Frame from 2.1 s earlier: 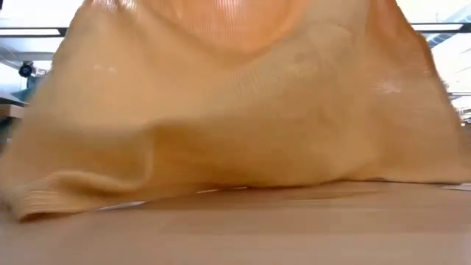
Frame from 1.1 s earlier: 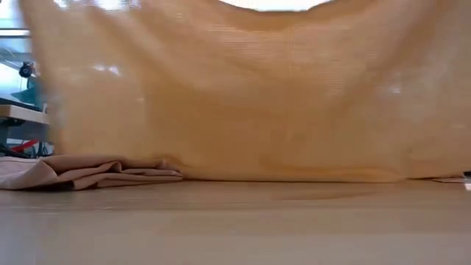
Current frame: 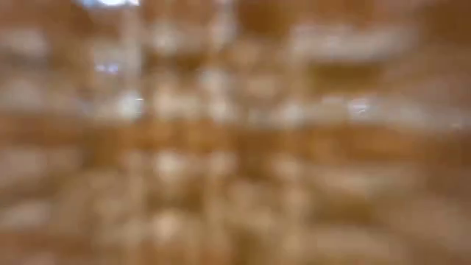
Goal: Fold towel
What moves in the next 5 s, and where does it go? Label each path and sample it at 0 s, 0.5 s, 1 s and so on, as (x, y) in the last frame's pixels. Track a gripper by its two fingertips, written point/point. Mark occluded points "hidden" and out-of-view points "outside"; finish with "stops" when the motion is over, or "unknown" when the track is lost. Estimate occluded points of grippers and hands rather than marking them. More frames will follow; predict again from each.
yellow waffle-weave towel: (235, 132) (235, 141) (241, 173) (240, 186) (237, 192) (235, 195) (235, 196) (235, 197) (236, 199) (240, 196) (243, 193)
left gripper: outside outside outside outside outside outside (33, 210)/(65, 202) (20, 206)/(42, 201) (22, 193)/(29, 191) (113, 157)/(120, 155) (205, 121)/(210, 118)
right gripper: outside outside outside (440, 130)/(434, 127) (446, 115)/(438, 109) (450, 105)/(441, 96) outside outside outside outside outside

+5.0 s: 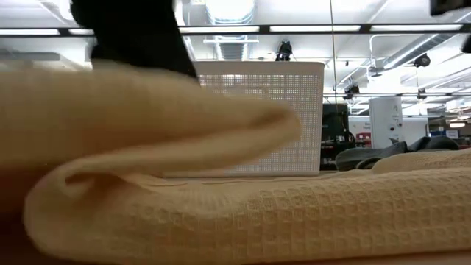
yellow waffle-weave towel: (243, 193) (241, 203) (239, 212) (239, 214) (239, 215) (239, 215) (239, 215) (239, 216) (239, 216) (241, 215) (250, 208)
left gripper: (205, 121)/(210, 118) outside outside outside outside (197, 56)/(208, 20) (240, 180)/(255, 170) (241, 206)/(248, 202) stops
right gripper: outside outside outside outside (445, 190)/(428, 185) (445, 138)/(434, 133) outside outside outside outside outside

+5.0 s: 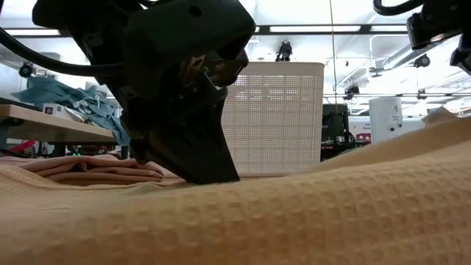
yellow waffle-weave towel: (250, 208) (247, 212) stops

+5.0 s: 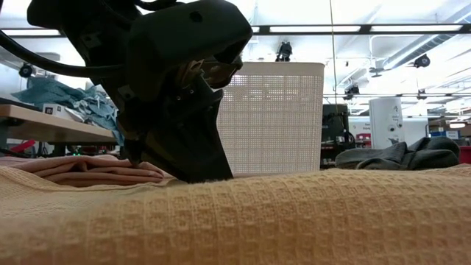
yellow waffle-weave towel: (243, 213) (243, 213) (243, 213) (243, 213) (243, 213) (241, 211) (241, 205) (245, 197) (239, 202) (233, 207) (230, 210)
left gripper: (231, 204)/(238, 199) (231, 204)/(238, 199) (231, 204)/(238, 199) (231, 204)/(238, 199) (231, 204)/(238, 199) (231, 204)/(238, 199) (227, 196)/(234, 192) (213, 177)/(221, 172) (186, 172)/(193, 168) (159, 167)/(164, 164) (143, 163)/(147, 161)

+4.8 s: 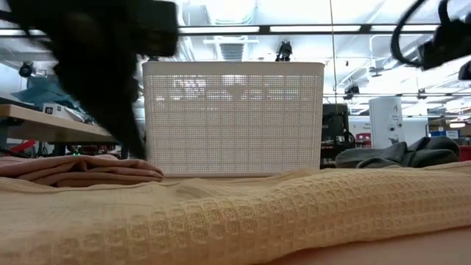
right gripper: outside (403, 157)/(396, 154) outside outside (440, 98)/(433, 95) (363, 85)/(359, 81) (350, 91)/(345, 88) (348, 95)/(342, 91) (351, 97)/(345, 93) (350, 96)/(344, 93) (358, 103)/(354, 100)

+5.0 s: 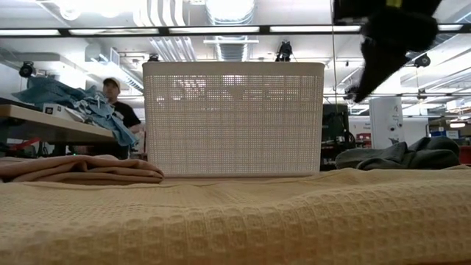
right gripper: (358, 103)/(354, 100) (420, 152)/(415, 149) (419, 159)/(413, 157) (417, 166)/(412, 164) (426, 181)/(418, 179) (430, 180)/(420, 178) (431, 167)/(424, 165) (439, 177)/(430, 174) (444, 158)/(437, 155) (421, 153)/(415, 150) (418, 152)/(412, 149)

